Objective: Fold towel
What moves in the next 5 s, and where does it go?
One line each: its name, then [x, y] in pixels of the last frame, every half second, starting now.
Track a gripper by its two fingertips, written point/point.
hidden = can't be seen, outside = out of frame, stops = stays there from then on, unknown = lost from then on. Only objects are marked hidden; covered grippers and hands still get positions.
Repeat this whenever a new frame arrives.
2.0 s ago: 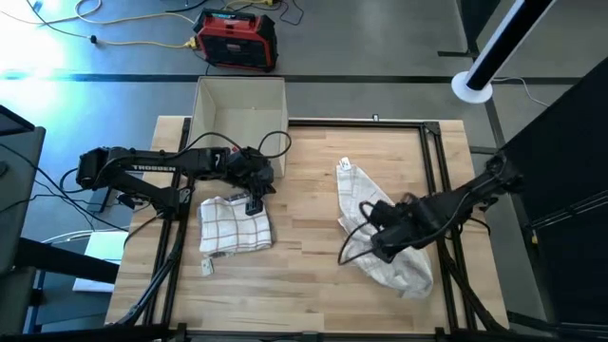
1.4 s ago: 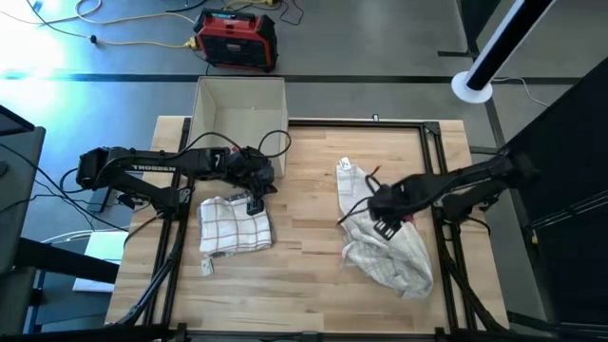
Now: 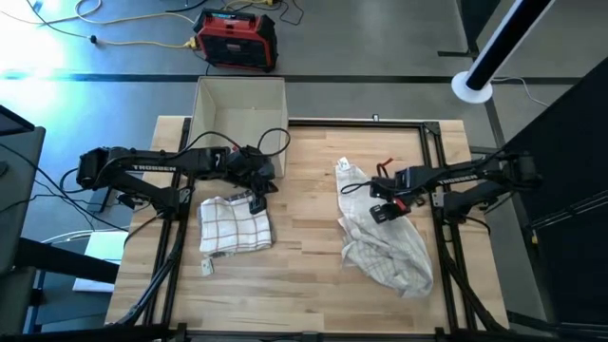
large white towel: [382, 234] [382, 236] [382, 239] [380, 242] [381, 242] [381, 242] [377, 241] [360, 225] [346, 199] [343, 173] [339, 186]
left gripper: [277, 191]/[278, 189] [286, 194]/[287, 193] [294, 198]/[295, 196] [306, 211]/[308, 207] [315, 217]/[321, 205] [319, 211]/[323, 203] [314, 201]/[316, 199] [288, 176]/[290, 173] [270, 127]/[271, 125] [259, 88]/[260, 85] [242, 115]/[242, 112]
right gripper: [390, 204]/[388, 200] [392, 212]/[390, 209] [394, 220]/[393, 217] [398, 228]/[397, 225] [399, 228]/[398, 225] [398, 227]/[397, 224] [395, 223]/[394, 220] [400, 197]/[399, 195] [417, 154]/[416, 151] [448, 115]/[448, 112] [460, 180]/[460, 176]

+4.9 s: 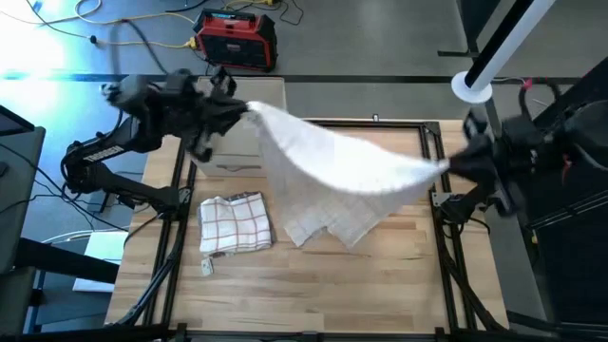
large white towel: [339, 174] [339, 236] [364, 242] [371, 234] [369, 225] [354, 211] [357, 211] [360, 205] [360, 215] [359, 228] [358, 238]
left gripper: [249, 107]/[249, 105] [215, 146]/[217, 143] [275, 134]/[276, 131] [303, 137]/[303, 134] [289, 129]/[289, 126] [279, 117]/[279, 114] [292, 121]/[292, 118] [289, 121]/[289, 119] [286, 160]/[287, 158] [283, 209]/[285, 206] [281, 245]/[283, 243]
right gripper: [447, 168]/[447, 164] [516, 227]/[515, 223] [481, 170]/[480, 167] [448, 159]/[448, 156] [427, 155]/[427, 152] [431, 140]/[431, 137] [436, 138]/[437, 135] [442, 120]/[443, 117] [434, 152]/[434, 149] [423, 197]/[423, 194] [416, 229]/[414, 225]

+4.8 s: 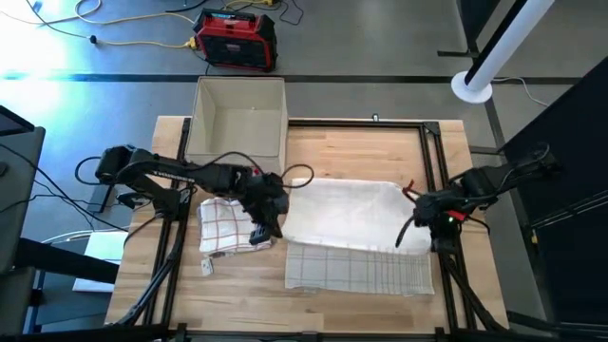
large white towel: [358, 236] [358, 241] [357, 246] [357, 250] [354, 249] [351, 248] [348, 248] stops
left gripper: [281, 237]/[283, 236] [281, 256]/[283, 254] [281, 275]/[283, 273] [280, 284]/[283, 282] [280, 255]/[284, 253] [280, 226]/[285, 223] [279, 204]/[284, 200] [276, 206]/[282, 202] [277, 205]/[284, 200] [282, 196]/[296, 190] [279, 197]/[296, 192]
right gripper: [417, 223]/[416, 220] [414, 236]/[411, 232] [410, 250]/[406, 243] [406, 256]/[401, 248] [401, 235]/[395, 227] [396, 214]/[389, 207] [390, 198]/[384, 191] [388, 197]/[383, 192] [394, 193]/[390, 189] [401, 191]/[389, 184] [399, 190]/[384, 185]

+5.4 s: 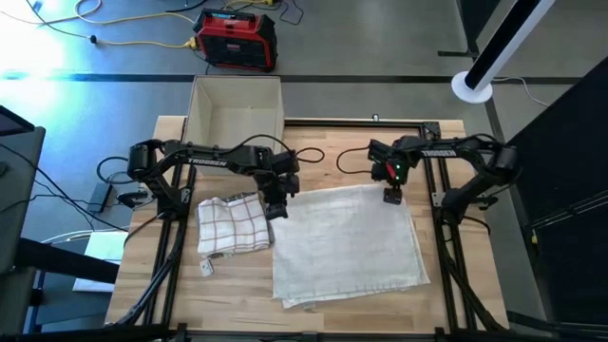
large white towel: [347, 245] [349, 241] [349, 241] [349, 241] [347, 234] [346, 227] [349, 236] [351, 242] [353, 246] stops
left gripper: [276, 200]/[293, 196] [273, 209]/[288, 208] [274, 210]/[289, 209] [279, 208]/[292, 207] [287, 203]/[292, 202] [287, 205]/[290, 204] [286, 222]/[288, 222] [285, 233]/[288, 233] [286, 248]/[289, 248] [283, 237]/[290, 236] [280, 225]/[290, 224]
right gripper: [397, 191]/[382, 187] [390, 187]/[387, 185] [390, 187]/[387, 185] [390, 187]/[387, 185] [392, 182]/[388, 180] [401, 184]/[397, 182] [411, 211]/[408, 209] [412, 239]/[409, 236] [414, 256]/[410, 253] [417, 259]/[411, 254] [419, 263]/[412, 255]

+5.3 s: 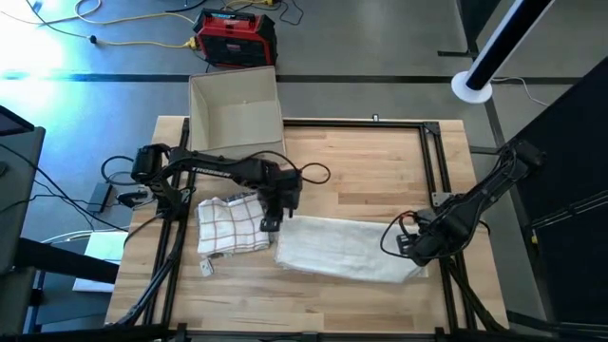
large white towel: [351, 249] [353, 247] [356, 246] [350, 243] [329, 238] stops
folded checked towel: [234, 225] [234, 225] [234, 225] [234, 225] [234, 225] [234, 225] [234, 225] [234, 225] [236, 225] [250, 232] [254, 234]
left gripper: [278, 219]/[291, 217] [280, 224]/[290, 222] [281, 229]/[288, 228] [285, 232]/[290, 230] [294, 229]/[296, 227] [294, 229]/[296, 227] [275, 216]/[280, 214] [243, 216]/[248, 214] [239, 225]/[245, 221] [256, 230]/[262, 226] [244, 232]/[250, 229]
right gripper: [421, 265]/[412, 256] [421, 260]/[414, 253] [421, 255]/[417, 250] [393, 246]/[391, 242] [313, 232]/[312, 228] [303, 227]/[301, 223] [336, 232]/[332, 223] [348, 242]/[344, 232] [354, 241]/[349, 232] [361, 239]/[357, 232] [348, 224]/[338, 220]

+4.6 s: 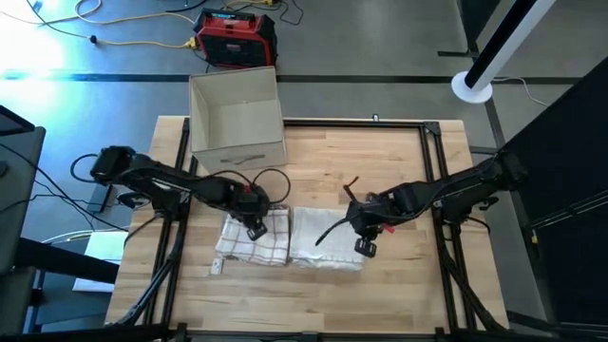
large white towel: [327, 238] [327, 238] [326, 238] [325, 234] [308, 239] [271, 250] [254, 238] [258, 223] [258, 218] stops
folded checked towel: [254, 234] [254, 234] [253, 234] [253, 234] [253, 234] [253, 234] [254, 232] [257, 222] [258, 218] stops
left gripper: [260, 231]/[266, 227] [239, 233]/[246, 229] [237, 239]/[244, 235] [227, 232]/[233, 228] [210, 218]/[215, 215] [197, 211]/[202, 208] [196, 211]/[201, 208] [199, 210]/[204, 207] [214, 211]/[219, 207] [236, 213]/[242, 208] [237, 207]/[242, 204]
right gripper: [363, 238]/[359, 232] [345, 220]/[333, 217] [337, 219]/[329, 217] [332, 223]/[327, 221] [315, 236]/[311, 234] [278, 245]/[274, 243] [260, 225]/[257, 224] [265, 205]/[262, 204] [270, 203]/[264, 198] [275, 207]/[266, 197] [283, 208]/[278, 201]

